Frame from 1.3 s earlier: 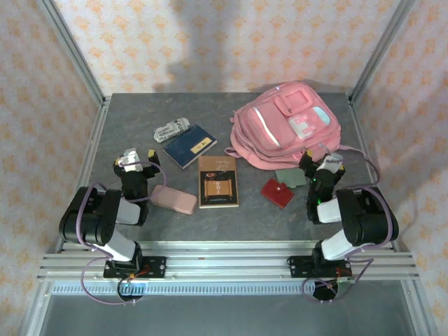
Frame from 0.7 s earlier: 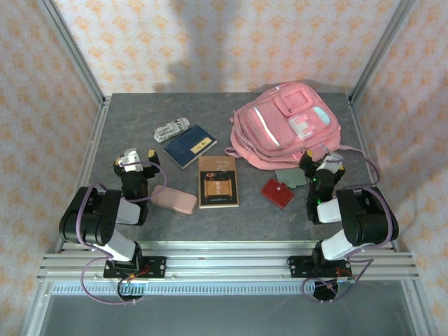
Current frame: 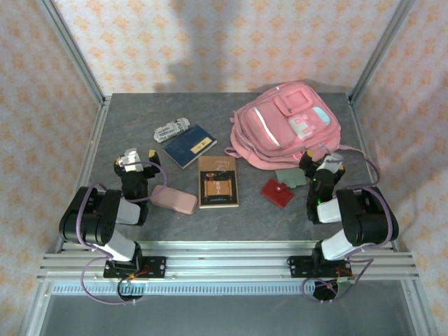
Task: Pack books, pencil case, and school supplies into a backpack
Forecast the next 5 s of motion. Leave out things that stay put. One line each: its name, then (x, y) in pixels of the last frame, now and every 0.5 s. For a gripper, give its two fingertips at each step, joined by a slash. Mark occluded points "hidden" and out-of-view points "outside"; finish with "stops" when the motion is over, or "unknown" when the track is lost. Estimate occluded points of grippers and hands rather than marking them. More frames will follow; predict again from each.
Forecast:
pink backpack: (286, 127) (286, 127) (286, 127) (286, 127) (280, 124) (273, 121) (257, 119) (252, 123) (254, 130) stops
robot's left gripper: (130, 153)/(155, 149) (125, 131)/(149, 124) (194, 143)/(204, 139) (238, 141)/(251, 137) (250, 137)/(250, 137) (231, 105)/(231, 105) (221, 101)/(221, 101) (212, 107)/(212, 107) (210, 119)/(219, 113) (232, 140)/(242, 142) (254, 165)/(264, 171)
robot's right gripper: (307, 154)/(332, 159) (313, 136)/(338, 143) (289, 139)/(300, 143) (279, 151)/(289, 155) (280, 157)/(290, 161) (284, 157)/(294, 163) (276, 156)/(283, 163) (275, 155)/(275, 155) (276, 145)/(276, 145) (273, 149)/(274, 149) (274, 149)/(274, 149)

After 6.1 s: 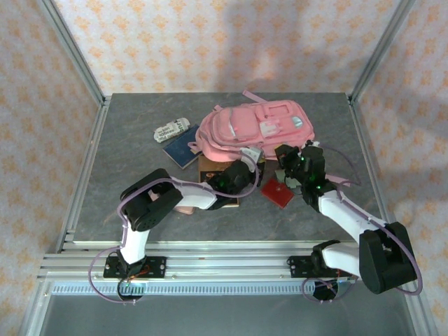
pink backpack: (255, 131) (252, 133) (248, 132) (242, 125) (246, 127) (246, 125) (248, 127) (244, 124) (239, 119) (242, 126) (242, 126)
brown and black book: (218, 182) (218, 182) (218, 182) (218, 182) (219, 183) (219, 183) (223, 187) (224, 190) stops
dark blue notebook: (190, 146) (188, 148) (183, 155) (180, 157) stops
robot's left gripper: (268, 161)/(268, 161) (252, 163)/(252, 164) (236, 171)/(236, 171) (244, 164)/(244, 164) (254, 165)/(254, 165) (254, 169)/(254, 169) (239, 166)/(239, 166) (229, 167)/(229, 167) (242, 149)/(243, 149) (253, 168)/(253, 168) (255, 169)/(256, 169)
robot's right gripper: (273, 149)/(273, 149) (272, 151)/(272, 151) (277, 152)/(277, 152) (282, 134)/(288, 141) (257, 158)/(264, 166) (253, 158)/(253, 158) (258, 154)/(258, 154) (262, 151)/(262, 151) (263, 131)/(266, 135) (275, 141)/(283, 150) (253, 157)/(261, 164)

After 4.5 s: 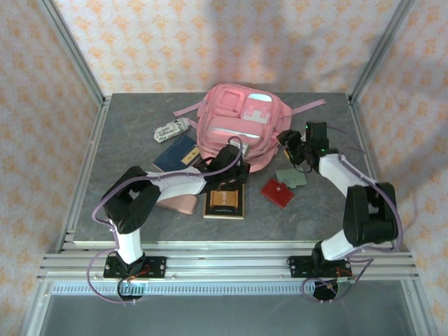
robot's left gripper: (253, 168)/(253, 168) (255, 169)/(255, 169) (252, 171)/(252, 171) (228, 167)/(228, 167) (236, 157)/(236, 157) (253, 168)/(253, 168) (257, 169)/(257, 169) (256, 172)/(256, 172) (228, 165)/(228, 165) (233, 157)/(233, 157) (248, 165)/(248, 165)
robot's right gripper: (275, 141)/(283, 150) (254, 157)/(261, 164) (253, 159)/(253, 160) (259, 156)/(259, 156) (267, 140)/(267, 140) (278, 137)/(286, 145) (262, 160)/(270, 168) (255, 161)/(255, 161) (269, 156)/(269, 156) (273, 141)/(275, 144) (273, 147)/(281, 156)

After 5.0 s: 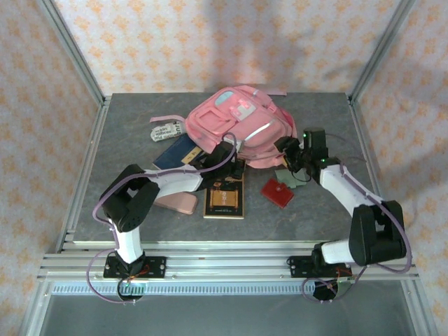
brown and black book: (224, 192) (224, 192) (224, 192) (224, 192) (224, 192) (224, 192) (224, 192) (228, 192) (230, 192) (229, 186) (233, 166)
robot's left gripper: (248, 165)/(248, 165) (252, 166)/(252, 166) (233, 162)/(233, 162) (230, 150)/(230, 150) (217, 154)/(226, 155) (207, 162)/(219, 161) (206, 187)/(217, 185) (215, 189)/(218, 188) (219, 188)/(220, 188) (213, 190)/(222, 189) (197, 155)/(209, 152)
robot's right gripper: (272, 147)/(281, 156) (259, 153)/(263, 158) (264, 154)/(264, 154) (273, 147)/(273, 147) (276, 143)/(285, 150) (264, 147)/(274, 150) (247, 187)/(256, 189) (238, 193)/(247, 196) (232, 192)/(238, 194) (231, 192)/(233, 193) (239, 165)/(240, 165)

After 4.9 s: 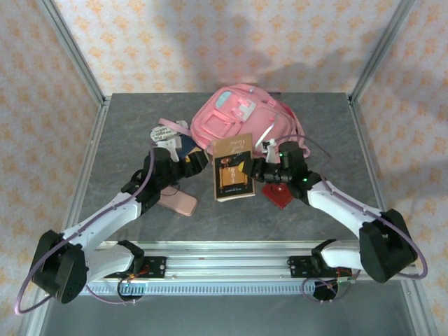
brown and black book: (234, 167) (230, 162) (227, 160) (223, 158) (212, 141) (242, 136) (278, 133) (312, 144) (324, 149) stops
robot's left gripper: (198, 160)/(211, 157) (205, 154)/(214, 154) (213, 154)/(213, 156) (210, 153)/(210, 153) (201, 139)/(201, 138) (208, 141)/(208, 140) (218, 135)/(227, 133) (258, 135)/(273, 140) (266, 138)/(283, 149) (266, 140)/(277, 148) (270, 146)/(270, 146)
robot's right gripper: (238, 171)/(239, 171) (236, 165)/(237, 165) (235, 167)/(235, 166) (235, 160)/(236, 158) (235, 161)/(237, 159) (230, 160)/(231, 160) (278, 146)/(280, 147) (307, 156)/(309, 158) (317, 160)/(320, 162) stops

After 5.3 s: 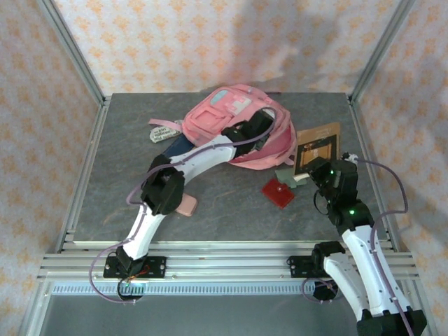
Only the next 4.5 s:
brown and black book: (317, 151) (289, 143) (261, 137) (248, 129) hidden hidden hidden hidden hidden hidden
dark blue notebook: (180, 157) (176, 161) (174, 163) (174, 163) (172, 165) (170, 167) (170, 167) (170, 167) (170, 167) (166, 167)
newspaper-print pouch: (168, 131) (166, 132) (165, 132) (163, 132) (158, 132) stops
robot's left gripper: (261, 130)/(261, 130) (249, 115)/(249, 115) (247, 114)/(247, 114) (248, 114)/(248, 114) (245, 115)/(245, 115) (249, 119)/(249, 119) (254, 123)/(265, 127) (176, 133)/(199, 133) (150, 155)/(171, 150) (155, 156)/(173, 151)
robot's right gripper: (310, 161)/(313, 163) (285, 151)/(287, 153) (261, 143)/(262, 145) (240, 130)/(240, 132) (227, 126)/(231, 131) (259, 132)/(264, 138) (276, 148)/(283, 152) (234, 170)/(243, 170) (198, 172)/(207, 171) (183, 171)/(190, 172)

